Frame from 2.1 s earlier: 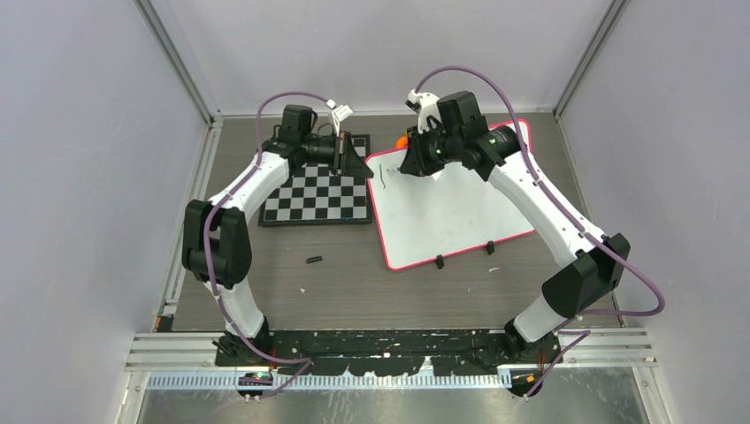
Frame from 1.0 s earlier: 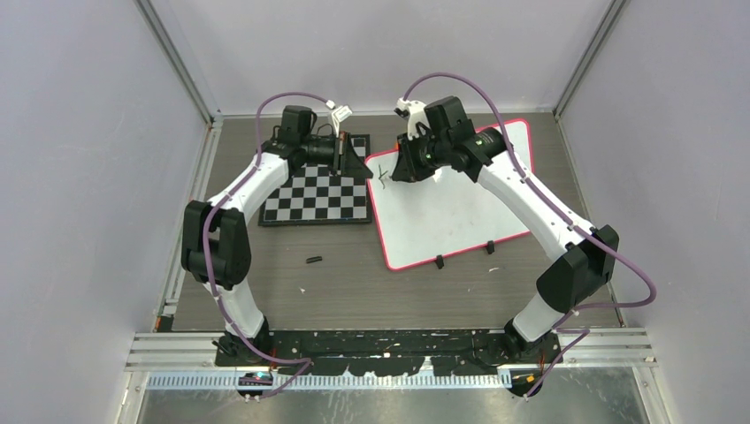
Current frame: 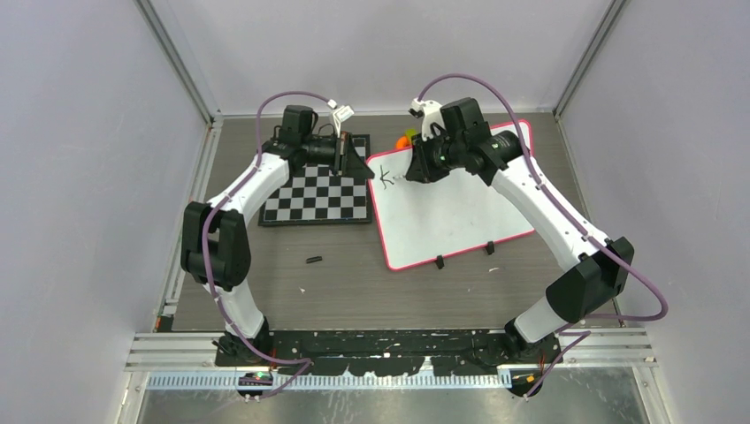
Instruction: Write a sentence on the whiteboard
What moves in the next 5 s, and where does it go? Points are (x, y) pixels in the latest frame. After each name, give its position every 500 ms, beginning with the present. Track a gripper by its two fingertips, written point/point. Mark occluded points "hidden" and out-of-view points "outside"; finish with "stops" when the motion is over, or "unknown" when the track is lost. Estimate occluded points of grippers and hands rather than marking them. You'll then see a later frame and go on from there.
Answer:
marker pen: (409, 176) (409, 173) (410, 178) (410, 174) (412, 170) (413, 165) (414, 171) (414, 175) (418, 168) (423, 168) (428, 168)
robot's right gripper: (410, 176)/(412, 175) (411, 170)/(413, 169) (413, 180)/(415, 179) (410, 170)/(413, 169) (409, 166)/(411, 165) (414, 164)/(416, 163) (416, 168)/(418, 168) (416, 180)/(418, 179) (419, 166)/(421, 165) (422, 177)/(424, 176) (430, 168)/(432, 167)

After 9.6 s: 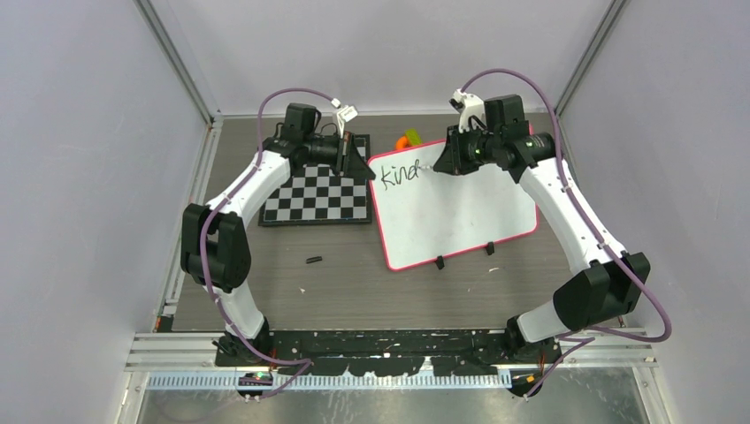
marker pen: (436, 169) (436, 170) (436, 171) (439, 171) (441, 173) (444, 170) (447, 165) (450, 162) (451, 168) (452, 173) (456, 168)
robot's right gripper: (437, 167)/(439, 167) (437, 175)/(439, 174) (437, 169)/(439, 169) (442, 167)/(444, 166) (443, 172)/(445, 172) (447, 167)/(449, 167) (448, 168)/(450, 168) (450, 161)/(453, 161) (444, 169)/(446, 168) (453, 173)/(455, 172) (462, 159)/(464, 158)

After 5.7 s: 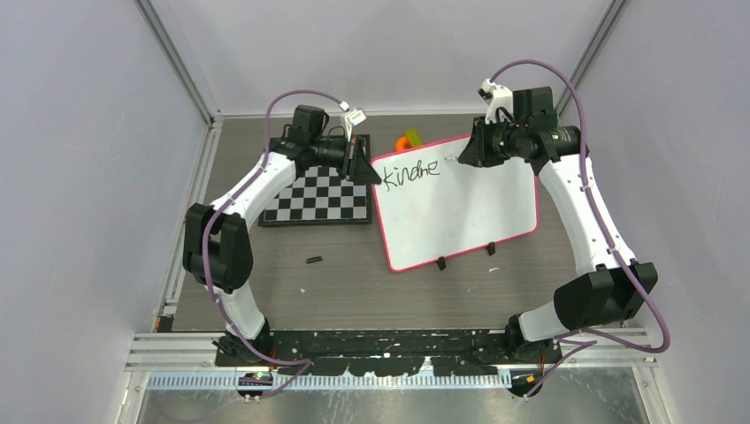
marker pen: (461, 159) (460, 163) (458, 169) (463, 167) (468, 166) (467, 159) (462, 161) (466, 166) (465, 173) (482, 165) (482, 160)
robot's right gripper: (463, 159)/(465, 159) (457, 159)/(459, 159) (459, 168)/(462, 168) (458, 174)/(460, 174) (469, 166)/(471, 166) (467, 158)/(470, 158) (462, 160)/(465, 160) (470, 163)/(472, 163) (467, 175)/(469, 175) (485, 161)/(487, 161) (484, 160)/(486, 160)

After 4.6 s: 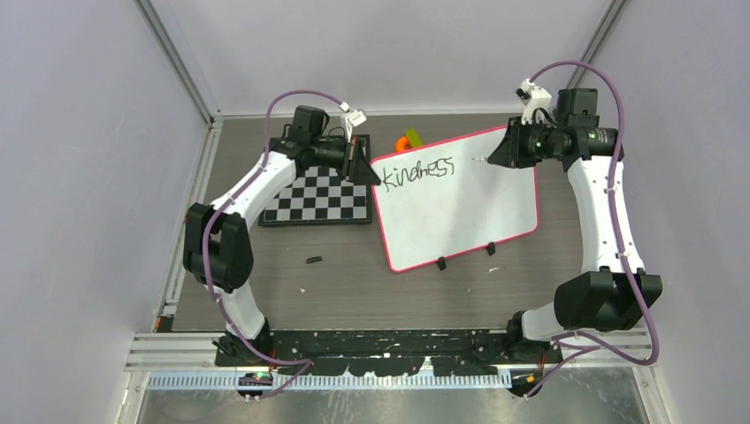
robot's right gripper: (490, 160)/(492, 160) (480, 160)/(482, 160) (476, 161)/(478, 160) (475, 171)/(477, 171) (478, 151)/(480, 151) (478, 153)/(480, 152) (481, 158)/(484, 158) (480, 166)/(482, 165) (481, 163)/(483, 162) (484, 160)/(487, 160) (485, 168)/(488, 168)

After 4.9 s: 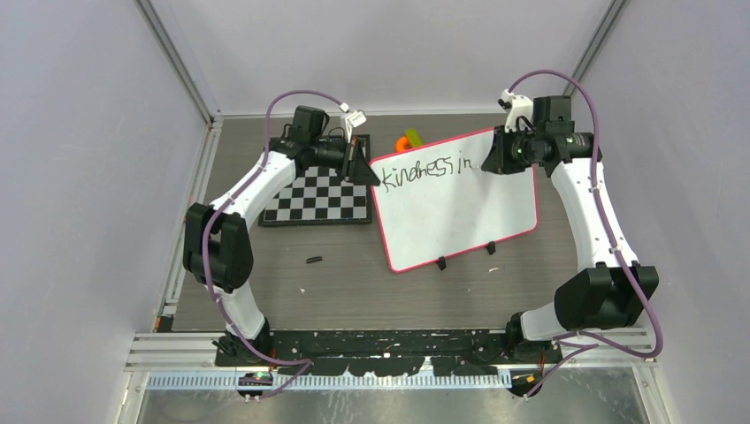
marker pen: (484, 167) (493, 156) (492, 157) (493, 157) (495, 153) (496, 162) (501, 160) stops
robot's right gripper: (485, 167)/(488, 167) (496, 156)/(498, 155) (493, 156)/(495, 156) (495, 158)/(497, 157) (497, 150)/(499, 149) (495, 168)/(497, 167) (497, 161)/(500, 161) (504, 155)/(507, 155) stops

